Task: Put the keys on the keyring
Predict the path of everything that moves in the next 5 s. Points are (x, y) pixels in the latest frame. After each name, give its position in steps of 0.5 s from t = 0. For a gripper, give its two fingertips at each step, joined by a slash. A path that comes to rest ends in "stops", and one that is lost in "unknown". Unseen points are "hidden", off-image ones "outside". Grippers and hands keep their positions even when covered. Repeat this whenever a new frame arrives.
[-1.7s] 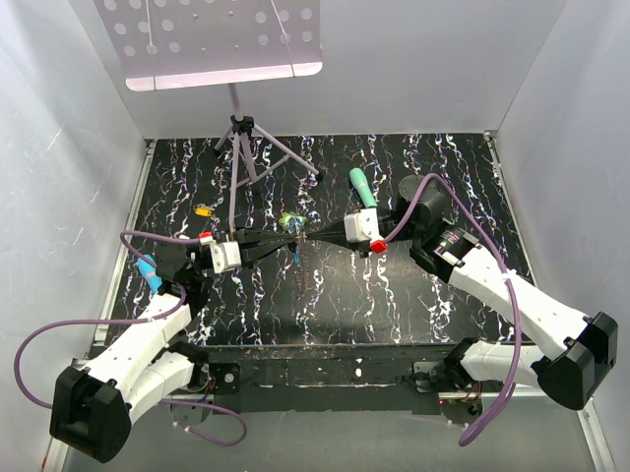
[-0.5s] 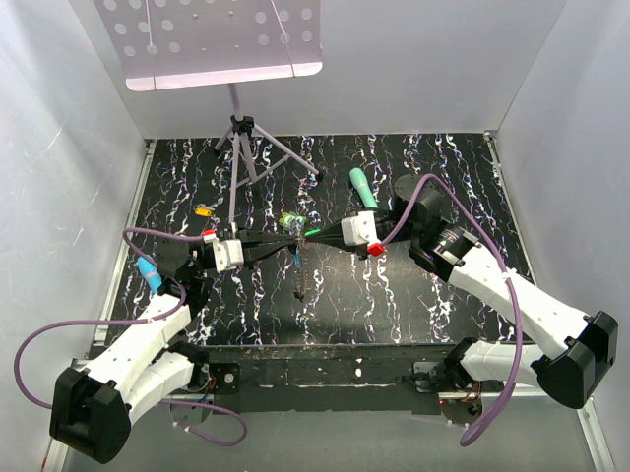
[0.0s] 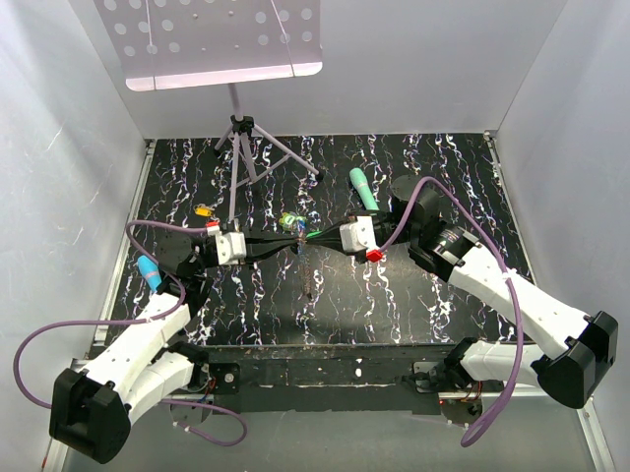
metal keyring with chain: (305, 265) (304, 265) (300, 262) (299, 256) (297, 252) (296, 259) (298, 268) (299, 275) (306, 286) (311, 287) (313, 284)
green-tagged key: (312, 235) (313, 233) (305, 236) (301, 230) (298, 227) (293, 234) (294, 245) (299, 258) (306, 268) (312, 266) (314, 262)
blue-tagged key: (301, 228) (304, 226) (303, 222) (302, 214) (300, 211) (292, 219) (294, 228) (300, 236) (309, 247) (313, 248) (313, 243)
robot's left gripper: (298, 237)/(298, 239) (298, 235)/(298, 237) (295, 231)/(296, 234) (294, 222)/(295, 225) (290, 217)/(290, 219) (285, 224)/(285, 226) (282, 238)/(283, 239) (288, 252)/(289, 254) (300, 256)/(301, 258) (303, 254)/(304, 255) (305, 250)/(306, 251)
robot's right gripper: (305, 242)/(305, 242) (305, 242)/(305, 242) (305, 239)/(305, 239) (303, 230)/(303, 230) (306, 245)/(304, 226) (323, 233)/(318, 205) (336, 258)/(332, 236) (347, 266)/(343, 245) (342, 263)/(339, 244) (352, 241)/(352, 225) (361, 245)/(361, 231)

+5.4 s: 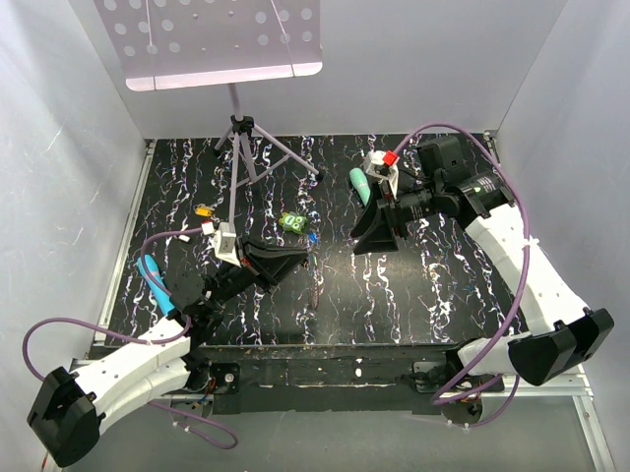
metal keyring with chain: (314, 280) (316, 281) (317, 280) (317, 280) (317, 281) (318, 284) (324, 288) (330, 295) (333, 303) stops
blue-tagged key: (312, 239) (315, 240) (316, 241) (316, 248) (317, 264) hidden (324, 262) (326, 263) (326, 265) (324, 265) hidden
robot's left gripper: (306, 250)/(307, 251) (309, 250)/(309, 251) (311, 251)/(312, 252) (312, 251)/(313, 253) (313, 252)/(314, 253) (313, 251)/(314, 252) (304, 246)/(311, 265) (310, 253)/(319, 283) (318, 262)/(320, 276) (317, 265)/(319, 275) (322, 268)/(324, 276)
robot's right gripper: (353, 249)/(351, 234) (340, 243)/(339, 229) (321, 247)/(320, 239) (317, 252)/(316, 244) (315, 252)/(315, 250) (314, 251)/(314, 251) (318, 256)/(318, 256) (330, 270)/(330, 270) (329, 275)/(329, 275) stops

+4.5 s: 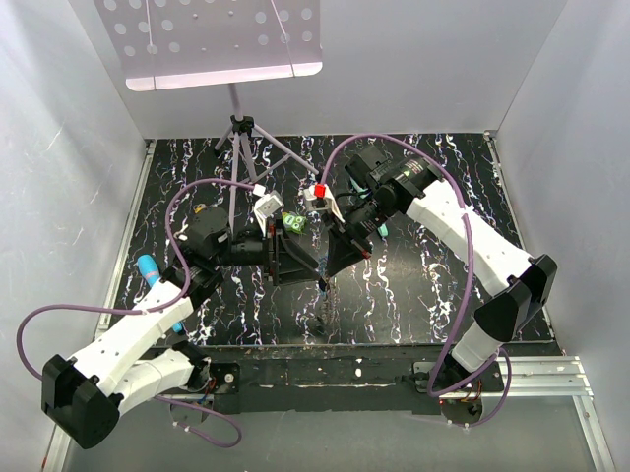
metal keyring with chain: (328, 304) (329, 303) (329, 303) (328, 302) (326, 299) (323, 297) (325, 287) (319, 278) (317, 269) stops
green-tagged key: hidden hidden hidden hidden hidden (328, 276) (329, 268) (328, 260) (326, 252) (326, 250) hidden
blue-tagged key: (324, 265) hidden hidden hidden hidden (319, 276) (324, 251) (311, 262) (310, 259) (316, 240) (320, 226)
robot's left gripper: (318, 265)/(320, 274) (321, 267)/(323, 275) (324, 269)/(326, 275) (326, 272)/(327, 275) (325, 273)/(326, 274) (321, 268)/(321, 269) (319, 255)/(319, 256) (314, 244)/(315, 245) (312, 236)/(312, 237) stops
robot's right gripper: (327, 274)/(327, 274) (326, 274)/(326, 274) (325, 274)/(325, 274) (325, 274)/(325, 274) (326, 275)/(326, 275) (324, 272)/(322, 267) (331, 258)/(328, 249) (328, 248)/(326, 239) (325, 240)/(324, 234) (323, 238)/(322, 235) (321, 237)/(321, 237)

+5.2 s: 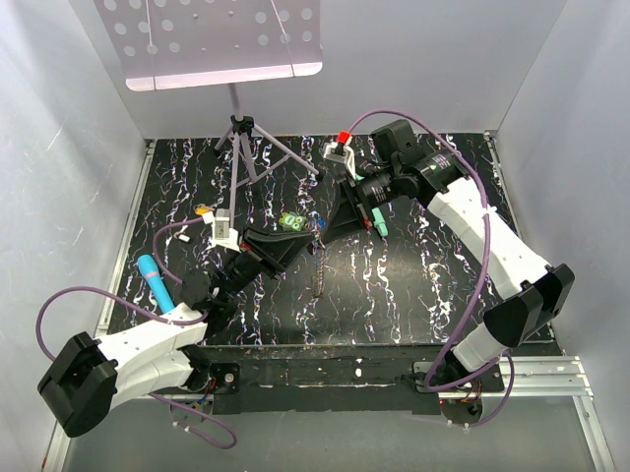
metal keyring with chain: (319, 265) (314, 268) (323, 273) (322, 271) (316, 273) (328, 286) (319, 291) (316, 284) (317, 291) stops
green-tagged key: hidden (322, 247) (323, 255) (326, 260) (323, 255) (325, 270) (323, 269) (324, 268) (320, 274) stops
blue-tagged key: (320, 225) (312, 253) (321, 234) (319, 255) (312, 263) (321, 240) (316, 265) (304, 256) (312, 274) stops
robot's left gripper: (312, 233)/(312, 234) (311, 233)/(311, 235) (312, 238)/(313, 239) (312, 238)/(313, 239) (314, 239)/(314, 242) (303, 242)/(307, 263) (310, 250)/(314, 266) (302, 245)/(308, 262) (307, 249)/(310, 264) (309, 253)/(311, 262) (310, 255)/(311, 261)
robot's right gripper: (320, 240)/(320, 240) (321, 244)/(321, 242) (327, 236)/(325, 230) (318, 244)/(317, 241) (318, 243)/(318, 243) (320, 249)/(320, 249) (317, 256)/(317, 256) (316, 258)/(316, 258) (312, 261)/(312, 261) stops

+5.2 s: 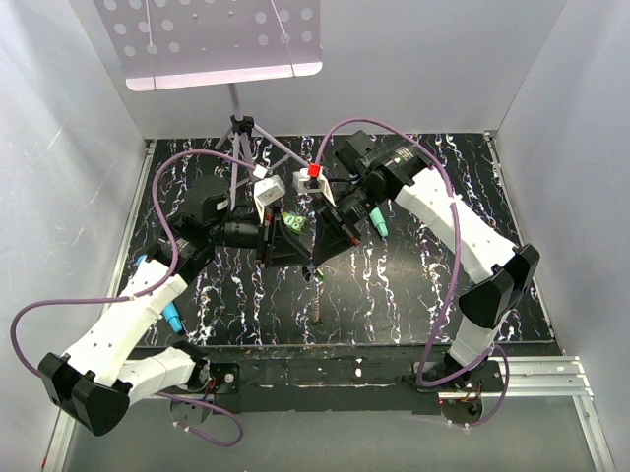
metal keyring with chain: (316, 293) (315, 292) (315, 292) (316, 292) (313, 275) (317, 262) stops
green-tagged key: (320, 275) (320, 278) hidden hidden (318, 243) (323, 238) (324, 237) (324, 237) (322, 239) (322, 246) (321, 247)
blue-tagged key: (313, 277) (314, 276) (315, 276) (317, 276) (309, 262) (316, 246) (316, 250) (316, 253) (314, 256) (312, 255) (314, 243)
robot's left gripper: (310, 255)/(311, 260) (311, 257)/(312, 261) (312, 260)/(312, 264) (311, 261)/(312, 262) (305, 248)/(305, 250) (312, 227)/(312, 228) stops
robot's right gripper: (312, 263)/(312, 263) (312, 264)/(312, 264) (312, 264)/(312, 264) (313, 266)/(312, 263) (332, 248)/(327, 240) (329, 230)/(326, 222) (327, 223)/(325, 217) (323, 225)/(322, 221) (321, 226)/(321, 226) (319, 235)/(319, 235) (320, 239)/(318, 236)

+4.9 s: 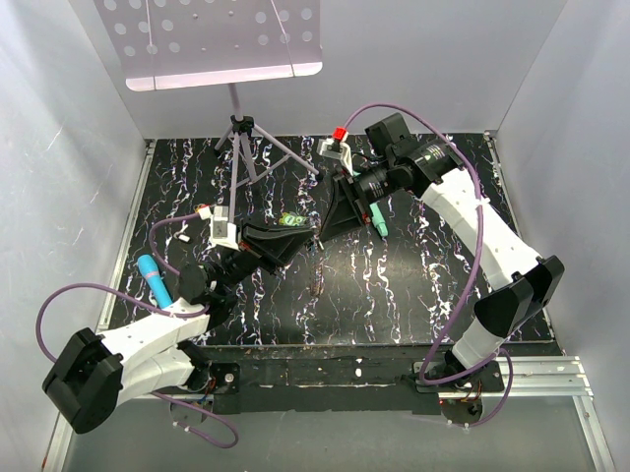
metal keyring with chain: (318, 265) (317, 265) (316, 266) (317, 265) (333, 273) (327, 279) (332, 279) (332, 284) (327, 282) (326, 285) (322, 285)
green-tagged key: (321, 246) (323, 251) (324, 251) (326, 256) (336, 256) (335, 263) (334, 264) (333, 264) (333, 265) (329, 266) (325, 266)
blue-tagged key: (314, 243) (315, 247) (316, 248) (316, 246) (326, 250) (315, 250) (324, 254) (324, 262) (321, 250) (323, 269) (316, 276)
robot's left gripper: (312, 228)/(313, 229) (312, 229)/(313, 231) (313, 230)/(314, 231) (312, 229)/(313, 233) (292, 236)/(304, 266) (307, 245)/(316, 272) (317, 241)/(323, 260) (323, 247)/(326, 258) (326, 251)/(328, 256) (327, 253)/(328, 255) (321, 254)/(322, 256)
robot's right gripper: (319, 238)/(318, 236) (321, 235)/(319, 230) (319, 238)/(317, 234) (318, 236)/(318, 236) (331, 241)/(331, 241) (329, 249)/(329, 249) (329, 253)/(329, 253) (329, 253)/(329, 253) (329, 255)/(329, 255) (329, 255)/(329, 255) (329, 258)/(325, 247)

